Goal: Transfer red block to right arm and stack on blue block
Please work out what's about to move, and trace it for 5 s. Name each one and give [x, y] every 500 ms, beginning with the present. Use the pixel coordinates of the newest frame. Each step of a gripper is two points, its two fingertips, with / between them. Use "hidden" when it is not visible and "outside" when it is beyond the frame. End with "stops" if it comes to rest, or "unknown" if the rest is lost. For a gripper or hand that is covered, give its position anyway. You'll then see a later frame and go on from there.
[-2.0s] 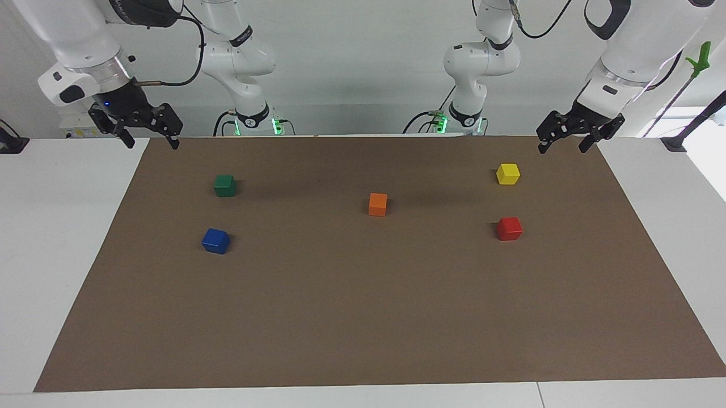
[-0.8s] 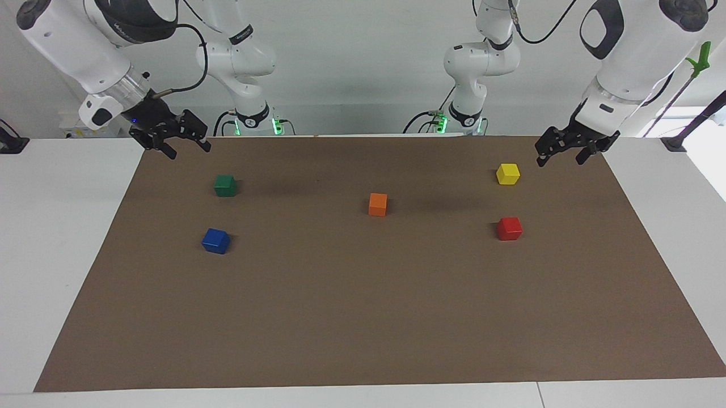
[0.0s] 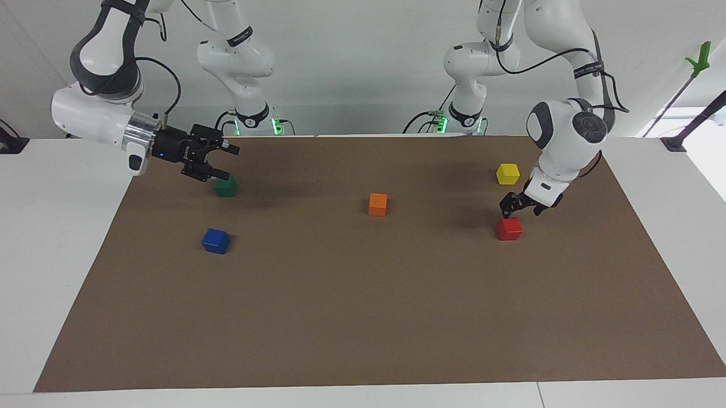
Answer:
red block: [509, 229] [509, 229] [509, 229] [510, 226] [498, 191] [449, 147] [395, 133] [369, 127] [362, 134] stops
robot's left gripper: [507, 216]/[536, 213] [501, 225]/[529, 221] [494, 232]/[522, 228] [500, 229]/[514, 225] [493, 197]/[506, 187] [436, 150]/[445, 135] [393, 149]/[395, 132] [366, 139]/[364, 122] [363, 150]/[358, 133] [361, 146]/[356, 130] [359, 145]/[354, 129]
robot's right gripper: [229, 176]/[239, 153] [269, 155]/[265, 128] [299, 132]/[282, 107] [325, 130]/[299, 112] [346, 135]/[320, 121] [352, 142]/[326, 128] [364, 142]/[339, 129] [370, 146]/[345, 133] [380, 140]/[353, 128] [377, 144]/[351, 132] [375, 142]/[358, 134]

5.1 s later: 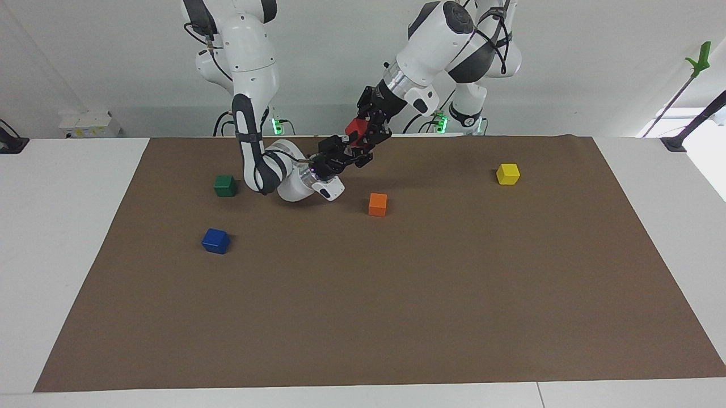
red block: [358, 131] [359, 130] [361, 127] [354, 137] [340, 153] [326, 170] [292, 183] [244, 195] [216, 213] [210, 230] [209, 236]
robot's left gripper: [359, 144]/[354, 128] [359, 143]/[354, 127] [365, 139]/[356, 111] [398, 136]/[391, 107] [478, 160]/[474, 136] [522, 163]/[533, 144] [557, 162]/[586, 148] [560, 167]/[593, 156] [538, 160]/[571, 150] [544, 161]/[577, 152] [540, 163]/[574, 156]
robot's right gripper: [375, 141]/[358, 134] [375, 140]/[359, 133] [378, 136]/[362, 129] [373, 147]/[360, 138] [353, 172]/[348, 159] [333, 185]/[339, 173] [289, 199]/[305, 191] [237, 207]/[258, 206] [197, 225]/[219, 226] [200, 240]/[220, 242] [199, 246]/[219, 249]

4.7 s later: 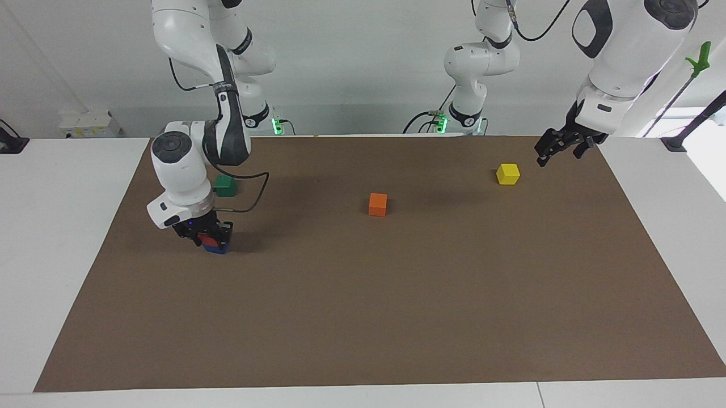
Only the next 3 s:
robot's left gripper: [543, 163]/[577, 154] [540, 163]/[574, 155] [530, 162]/[564, 156] [530, 162]/[564, 156] [528, 161]/[562, 155] stops
robot's right gripper: [199, 244]/[220, 247] [197, 246]/[218, 249] [197, 246]/[217, 250] [190, 243]/[222, 249] [171, 230]/[208, 234] [149, 181]/[191, 183] [147, 145]/[189, 145]

